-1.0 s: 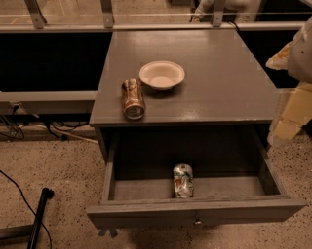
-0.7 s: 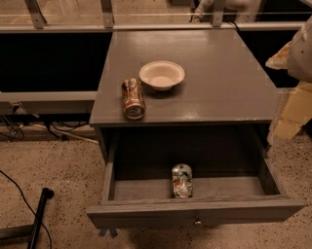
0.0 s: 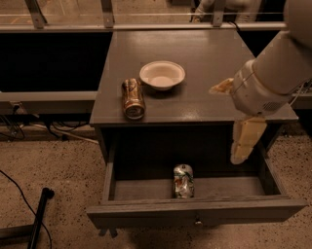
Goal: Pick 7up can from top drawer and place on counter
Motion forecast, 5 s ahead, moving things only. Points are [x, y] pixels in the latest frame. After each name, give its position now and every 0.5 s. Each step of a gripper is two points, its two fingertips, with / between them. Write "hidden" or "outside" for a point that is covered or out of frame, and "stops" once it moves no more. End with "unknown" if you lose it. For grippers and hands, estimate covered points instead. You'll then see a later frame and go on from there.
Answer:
robot gripper: [210, 91]/[236, 162] [202, 92]/[235, 161] [185, 109]/[233, 165] [173, 126]/[236, 170] [174, 132]/[241, 173] [166, 142]/[231, 177] [158, 155]/[222, 185] [151, 170]/[212, 192] [146, 181]/[204, 192] [147, 188]/[194, 192] [152, 190]/[190, 192]

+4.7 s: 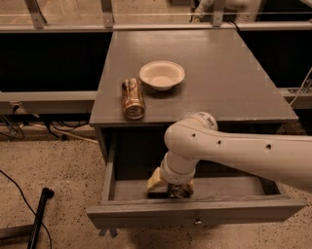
green and silver 7up can: [180, 182] [177, 182] [174, 181] [185, 169] [196, 158] [240, 134] [266, 106] [244, 84] [220, 88] [203, 92] [199, 92]
robot gripper: [148, 190]/[191, 193] [154, 190]/[189, 192] [160, 190]/[188, 191] [170, 177]/[199, 181] [179, 164]/[210, 171] [221, 141]/[251, 152] [246, 112]/[278, 125] [225, 89]/[256, 102] [203, 91]/[231, 102] [188, 95]/[215, 105] [181, 93]/[212, 106]

